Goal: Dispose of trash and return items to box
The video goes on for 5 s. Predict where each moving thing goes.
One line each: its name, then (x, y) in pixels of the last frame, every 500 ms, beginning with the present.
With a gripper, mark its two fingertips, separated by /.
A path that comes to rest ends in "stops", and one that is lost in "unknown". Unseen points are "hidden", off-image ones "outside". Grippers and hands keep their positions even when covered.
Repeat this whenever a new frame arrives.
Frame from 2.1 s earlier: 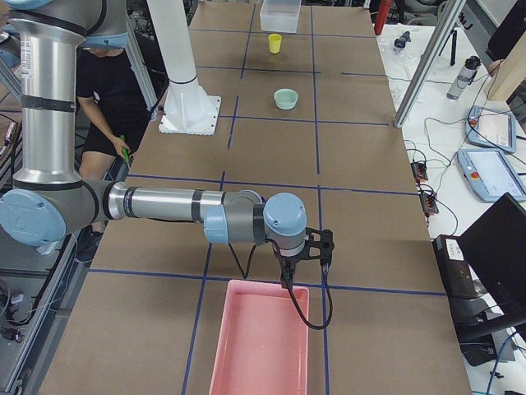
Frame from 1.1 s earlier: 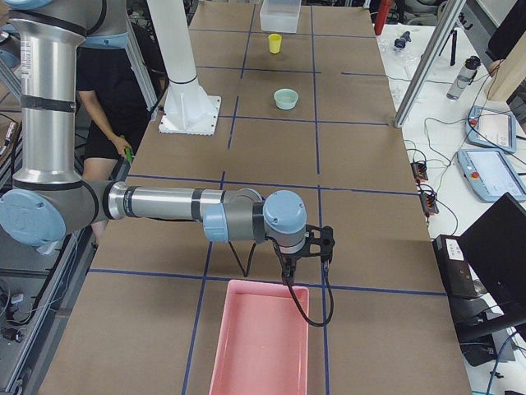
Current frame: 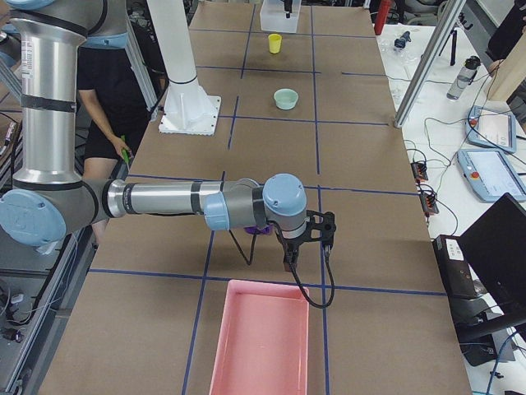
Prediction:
yellow cup: (275, 44) (275, 44) (275, 44) (275, 44) (274, 44) (273, 44) (271, 40) (269, 33) (271, 29) hidden hidden
robot's left gripper: (290, 15)/(288, 20) (280, 29)/(279, 34) (278, 34)/(277, 40) (277, 36)/(277, 42) (276, 39)/(275, 45) (273, 42)/(273, 43) (269, 40)/(269, 40) (269, 32)/(269, 32) (271, 28)/(271, 28) (282, 18)/(281, 18) outside
robot's right gripper: (297, 236)/(293, 266) (298, 232)/(294, 262) (298, 230)/(294, 259) (297, 225)/(294, 254) (297, 223)/(294, 253) (297, 223)/(294, 253) (297, 220)/(294, 249) (294, 208)/(292, 235) (290, 198)/(289, 222) (287, 192)/(286, 215) (281, 188)/(280, 209)

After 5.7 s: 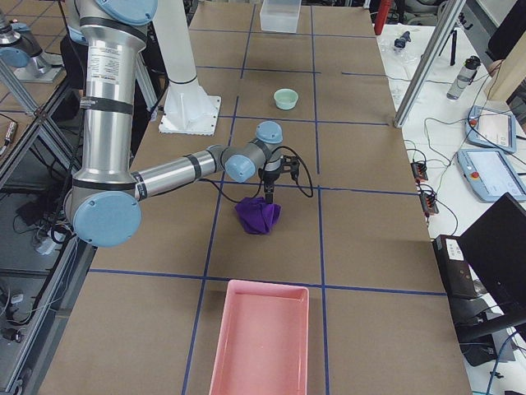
purple cloth: (258, 215) (258, 215) (258, 215) (263, 208) (268, 199) (275, 190) (283, 183) (292, 175) (294, 173) (294, 179) (288, 220)
robot's left gripper: outside outside outside outside outside outside (287, 3)/(287, 3) (282, 13)/(282, 13) (282, 16)/(281, 16) (287, 9)/(283, 14) outside/(287, 4)
robot's right gripper: (267, 186)/(267, 205) (261, 190)/(262, 208) (256, 194)/(257, 210) (256, 202)/(256, 208) (267, 200)/(267, 201) (274, 179)/(274, 180) (285, 165)/(285, 166) (291, 162)/(291, 163) (292, 161)/(292, 162) (291, 160)/(291, 161) (283, 185)/(283, 186)

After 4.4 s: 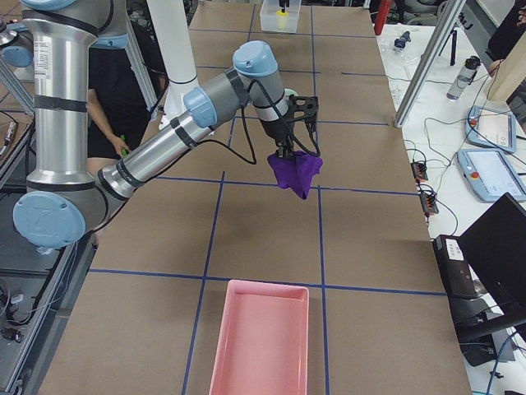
mint green bowl: (286, 99) (286, 99) (286, 99) (286, 99) (286, 99) (286, 99) (286, 99) (285, 99) (282, 99) (281, 94) (285, 77)
purple cloth: (295, 172) (289, 213) (284, 254) (278, 296) (274, 325) (270, 353) (270, 360) stops
robot's left gripper: (286, 11)/(282, 16) outside/(286, 6) outside/(295, 3) (298, 26)/(295, 32) (287, 47)/(286, 53) (279, 62)/(280, 67) (276, 81)/(277, 87) (277, 88)/(279, 94) (278, 93)/(279, 96) (279, 96)/(279, 96) (282, 76)/(282, 76)
robot's right gripper: (292, 159)/(292, 160) (283, 178)/(283, 180) (283, 232)/(283, 234) (278, 292)/(278, 294) (271, 339)/(271, 341) (271, 317)/(273, 347) (280, 288)/(282, 322) (289, 241)/(289, 271) (291, 215)/(291, 243) (291, 204)/(290, 230) (291, 201)/(290, 228)

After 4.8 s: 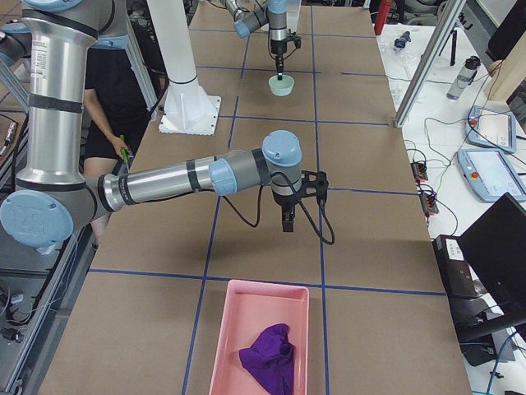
mint green bowl: (281, 85) (293, 62) (304, 39) (307, 20) (302, 11) (298, 2) (293, 2) (287, 5) stops
robot's left gripper: (279, 84)/(279, 85) (293, 59)/(293, 59) (303, 38)/(303, 38) (310, 16)/(310, 16) outside outside outside outside outside outside outside
robot's right gripper: (291, 203)/(290, 229) (290, 200)/(290, 226) (294, 211)/(296, 237) (297, 235)/(301, 264) (287, 245)/(288, 276) (287, 244)/(286, 274) (288, 239)/(288, 269) (288, 237)/(288, 268) (289, 237)/(289, 267) stops

